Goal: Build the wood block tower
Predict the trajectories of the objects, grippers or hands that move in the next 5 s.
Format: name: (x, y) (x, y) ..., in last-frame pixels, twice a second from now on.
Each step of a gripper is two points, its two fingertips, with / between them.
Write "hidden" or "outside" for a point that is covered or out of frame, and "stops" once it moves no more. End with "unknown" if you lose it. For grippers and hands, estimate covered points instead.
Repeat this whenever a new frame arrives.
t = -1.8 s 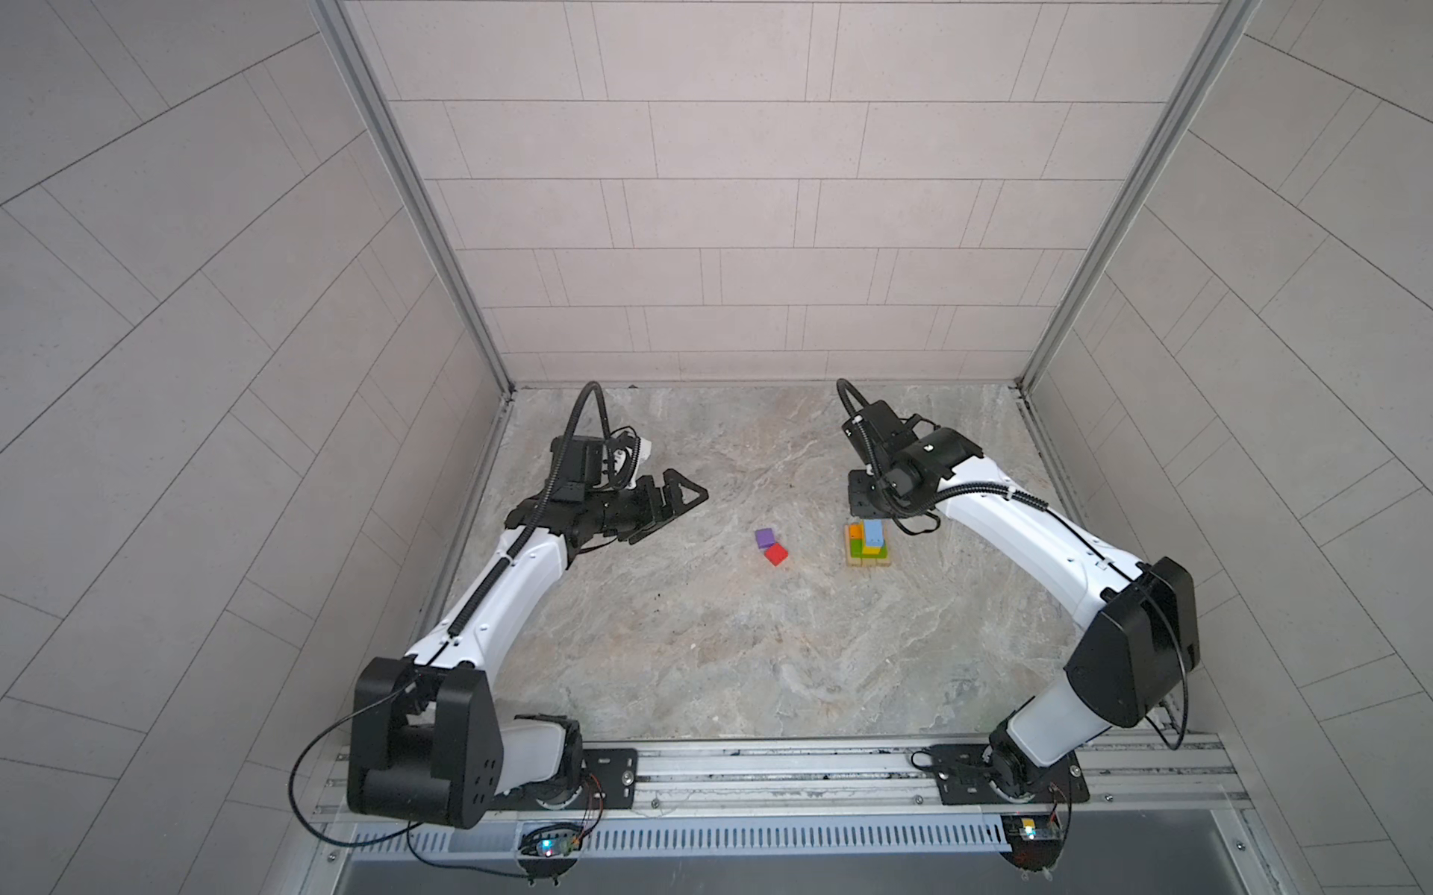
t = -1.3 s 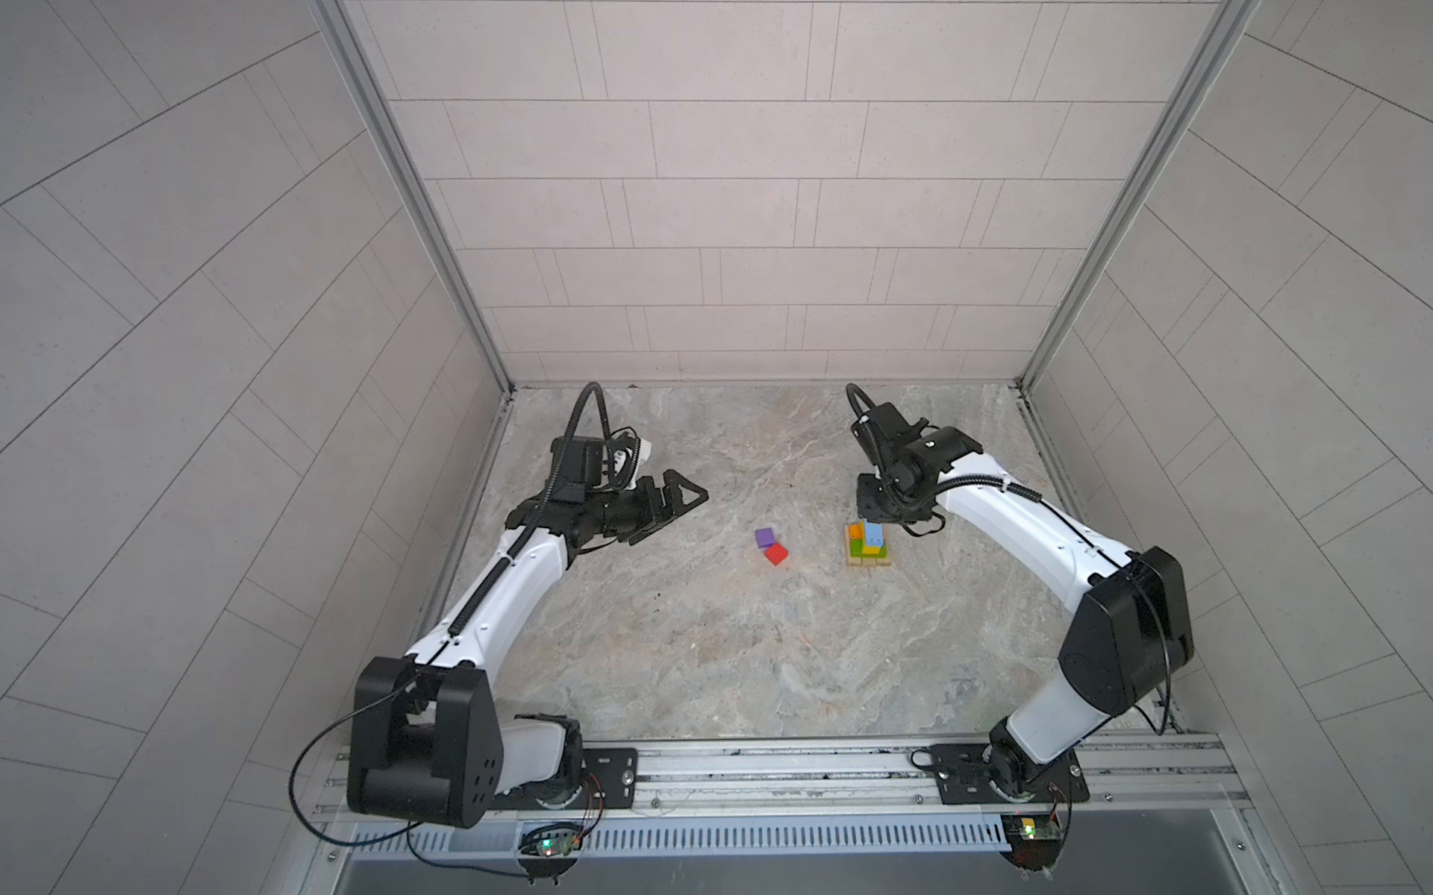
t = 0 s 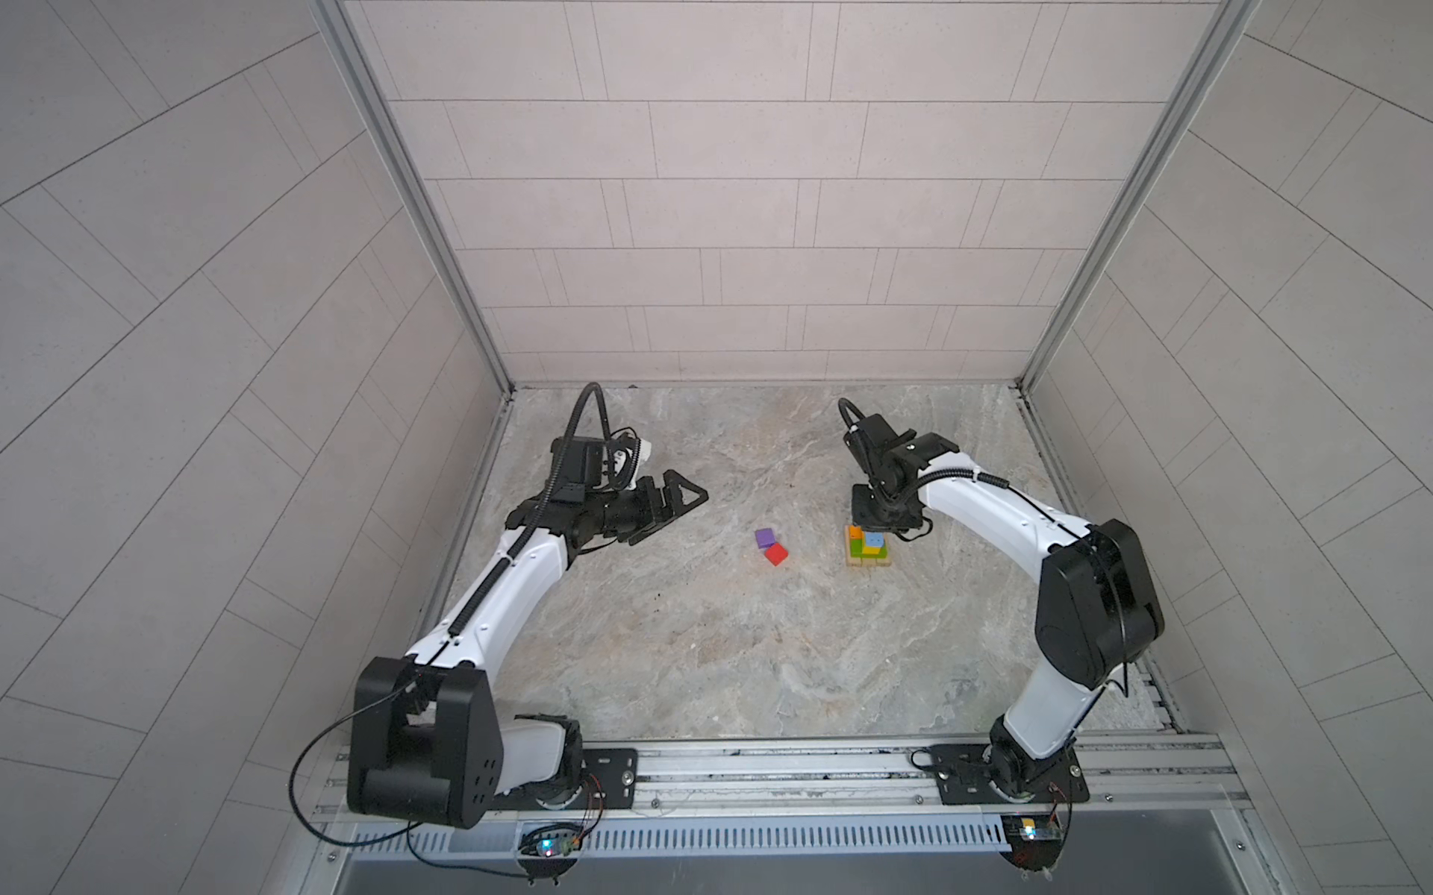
right gripper: (862, 526)/(884, 526) (862, 526)/(884, 526) (860, 526)/(887, 526) (860, 523)/(888, 523) (849, 523)/(877, 520) (818, 531)/(845, 521) (781, 546)/(806, 534) (764, 558)/(789, 543) stops

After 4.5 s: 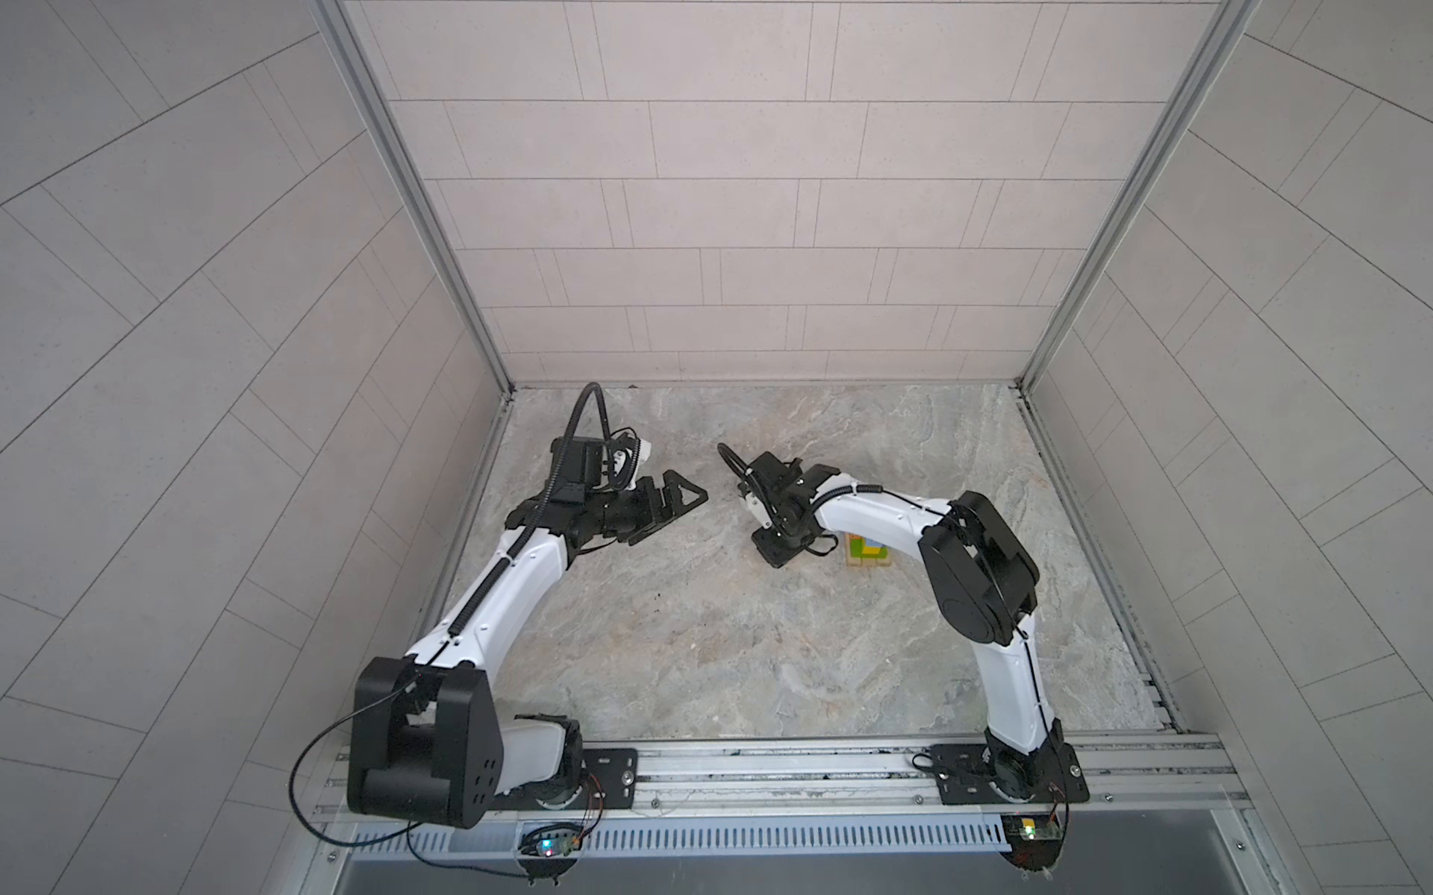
right gripper: (768, 559)/(786, 546) (768, 557)/(786, 544) (788, 519)/(808, 512) (813, 514)/(834, 510) (838, 510)/(860, 508) (858, 507)/(881, 507) (863, 514)/(885, 514) stops

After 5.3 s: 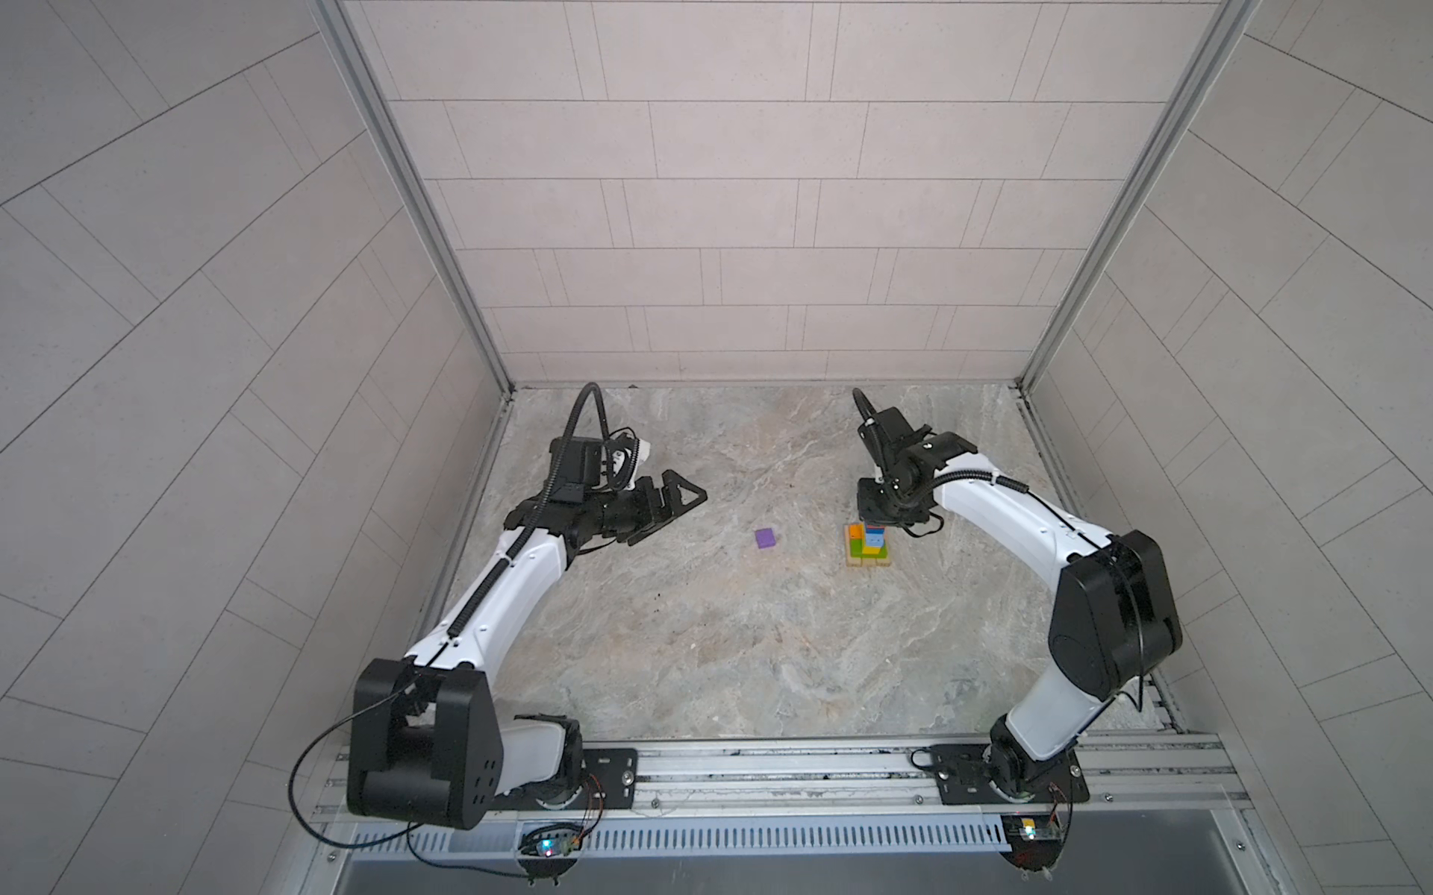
right gripper: (864, 519)/(887, 519) (864, 520)/(887, 520) (864, 521)/(887, 521) (864, 521)/(887, 521) (864, 521)/(887, 521) (864, 521)/(887, 521) (864, 521)/(887, 521) (862, 520)/(888, 520) (859, 511)/(888, 510) (832, 503)/(862, 499) (780, 516)/(809, 509)

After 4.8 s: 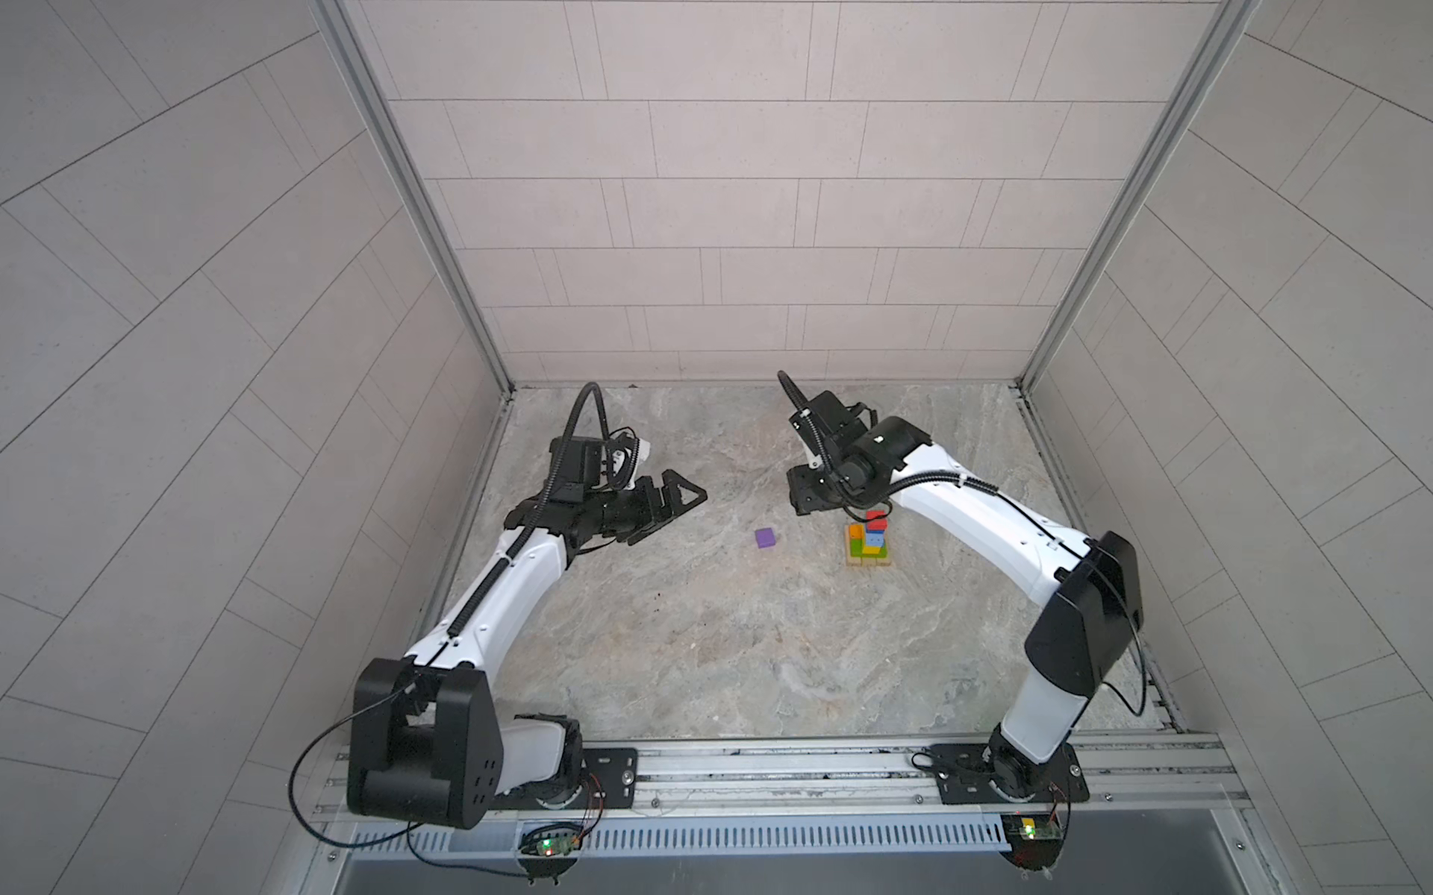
right gripper: (795, 508)/(824, 501) (757, 528)/(786, 521) (752, 536)/(781, 530) (751, 539)/(779, 533) (755, 539)/(777, 535) (755, 537)/(778, 533) (764, 523)/(787, 519) (807, 494)/(829, 493) (857, 497)/(880, 497) (865, 509)/(888, 509) (871, 515)/(893, 515)

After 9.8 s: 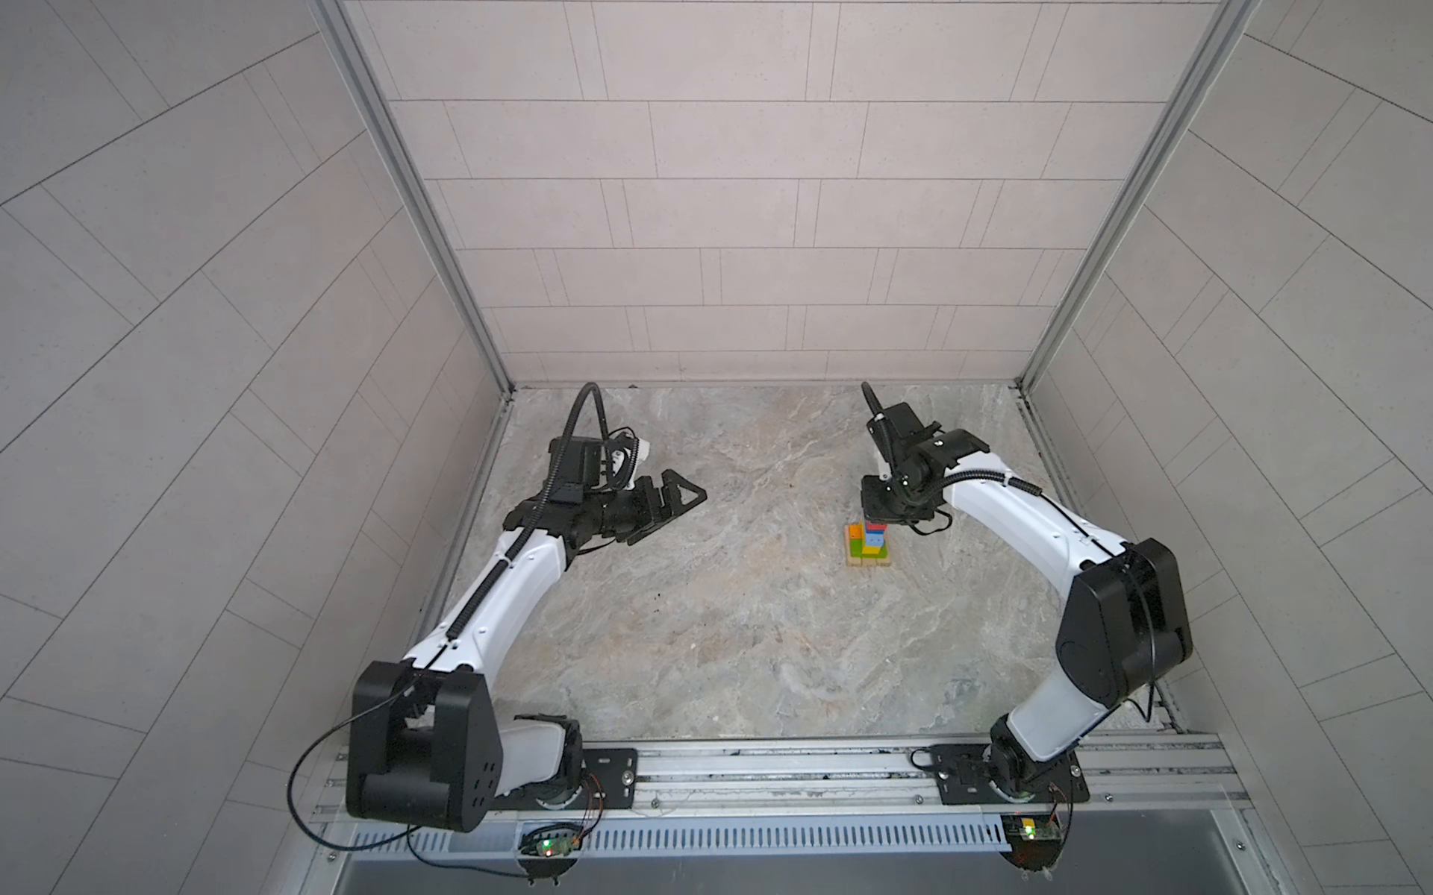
left gripper: (708, 492)/(703, 499) (708, 492)/(703, 499) (708, 492)/(703, 499) (708, 492)/(703, 499) (708, 492)/(703, 499) (708, 492)/(703, 499) (706, 492)/(701, 499) (703, 492)/(699, 499) (667, 481)/(664, 501) (634, 499)/(631, 521) (631, 518)/(628, 541)
right gripper: (867, 515)/(889, 515) (865, 515)/(887, 515) (864, 515)/(887, 515) (864, 515)/(887, 515) (863, 514)/(889, 515) (862, 513)/(891, 515) (873, 499)/(899, 503) (887, 483)/(909, 488) (938, 494)/(959, 500) (958, 528)/(978, 537) (947, 539)/(967, 551)

